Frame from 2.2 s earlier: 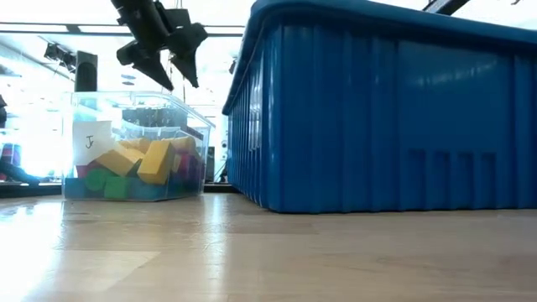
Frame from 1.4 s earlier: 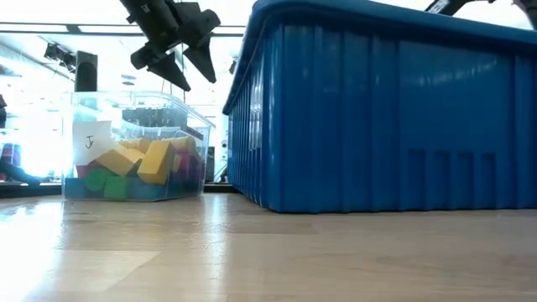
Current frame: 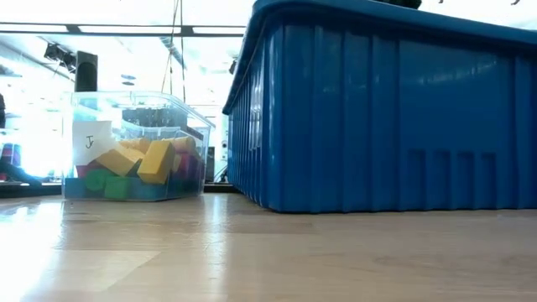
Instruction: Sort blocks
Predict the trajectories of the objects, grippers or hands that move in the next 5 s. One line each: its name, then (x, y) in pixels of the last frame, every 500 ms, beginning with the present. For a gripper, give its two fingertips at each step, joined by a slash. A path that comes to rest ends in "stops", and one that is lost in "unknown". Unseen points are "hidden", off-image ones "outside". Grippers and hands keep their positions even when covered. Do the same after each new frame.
robot's left gripper: outside outside outside/(343, 1) (292, 8)/(296, 8) (190, 60)/(194, 60) (156, 93)/(166, 95) (164, 91)/(175, 94) (165, 91)/(175, 94) (174, 89)/(184, 91) stops
robot's right gripper: (332, 15)/(325, 30) outside/(328, 8) outside/(327, 9) outside/(323, 21) (332, 72)/(337, 73) (333, 143)/(343, 140) (326, 164)/(338, 162) (330, 179)/(341, 176) (313, 159)/(322, 158) (316, 168)/(324, 167) (315, 184)/(319, 183)

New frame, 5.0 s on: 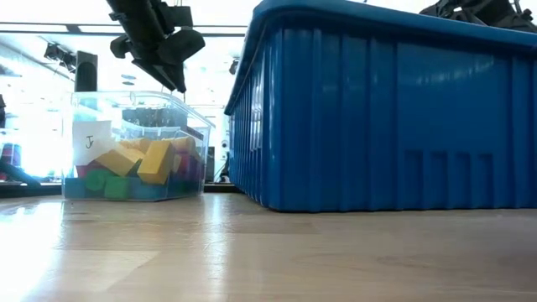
robot's left gripper: (175, 89)/(185, 91) (225, 42)/(232, 42) outside outside outside (273, 1)/(280, 2) (158, 77)/(165, 79) (148, 91)/(163, 96) (155, 104)/(171, 109) (167, 101)/(183, 105) (168, 101)/(184, 104)
robot's right gripper: (315, 184)/(319, 183) (312, 110)/(312, 115) outside outside outside outside/(297, 2) (312, 57)/(318, 60) (328, 125)/(333, 117) (340, 161)/(346, 154) (339, 174)/(342, 170) (317, 144)/(322, 145)

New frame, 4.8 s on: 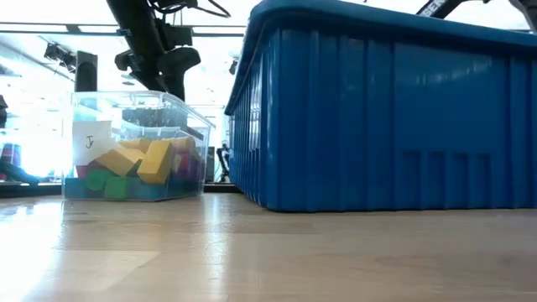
yellow block: hidden hidden hidden hidden hidden hidden hidden hidden hidden (157, 95) (137, 147)
robot's left gripper: (167, 101)/(184, 105) (170, 100)/(187, 103) (170, 100)/(187, 103) (182, 95)/(198, 97) (252, 21)/(256, 20) outside outside outside (228, 26)/(237, 30) (152, 85)/(162, 88) (142, 104)/(162, 111)
robot's right gripper: (316, 153)/(318, 153) (325, 157)/(339, 159) (324, 176)/(339, 177) (323, 174)/(329, 174) (315, 58)/(313, 69) outside outside outside/(311, 6) (327, 20)/(333, 37) (341, 121)/(345, 113) (363, 165)/(357, 149)

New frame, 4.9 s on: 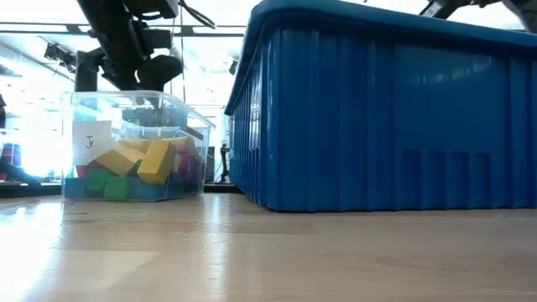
robot's left gripper: (143, 104)/(163, 110) (143, 105)/(162, 112) (156, 104)/(174, 110) (159, 103)/(177, 109) (168, 101)/(186, 105) (174, 100)/(193, 102) (176, 99)/(195, 101) (187, 94)/(208, 92) (259, 2)/outside outside outside
robot's right gripper: (362, 159)/(359, 144) (369, 181)/(359, 167) (325, 159)/(323, 147) (360, 171)/(354, 158) (343, 179)/(338, 167) (374, 163)/(365, 157) (390, 188)/(378, 182) (379, 176)/(375, 175) (337, 83)/(333, 91) outside/(293, 9) outside

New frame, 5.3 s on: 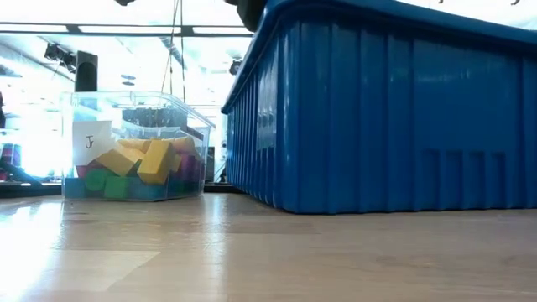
yellow block: hidden hidden (159, 68) (138, 141) (139, 147) stops
robot's left gripper: outside outside (154, 71)/(162, 72) (147, 86)/(173, 89) (153, 85)/(180, 87) (155, 85)/(182, 86) (177, 89)/(197, 94) (246, 39)/(258, 28) outside outside outside
robot's right gripper: outside outside/(280, 12) outside/(275, 5) (302, 81)/(311, 92) (317, 168)/(334, 169) (321, 190)/(335, 190) (327, 175)/(332, 175) (314, 57)/(313, 68) outside/(312, 8) outside outside

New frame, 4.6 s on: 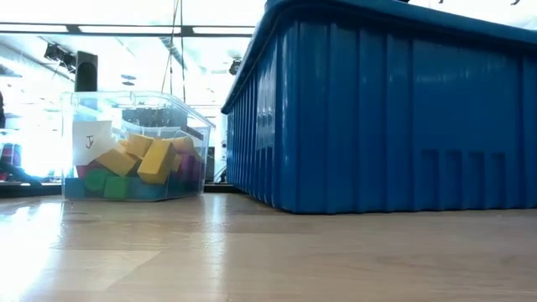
large blue bin: (395, 110) (395, 110) (395, 110) (395, 110) (387, 111) (381, 111) stops
yellow block: hidden hidden (204, 49) (168, 111) (157, 141) stops
robot's left gripper: outside outside (229, 31)/(232, 29) (152, 81)/(160, 83) (146, 80)/(166, 85) (146, 80)/(166, 85) (151, 81)/(172, 84) (222, 22)/(230, 17) outside outside outside
robot's right gripper: outside outside/(304, 1) (297, 36)/(299, 51) (292, 105)/(301, 109) (289, 160)/(304, 161) (289, 184)/(302, 184) (293, 186)/(299, 185) (290, 99)/(292, 106) outside outside outside

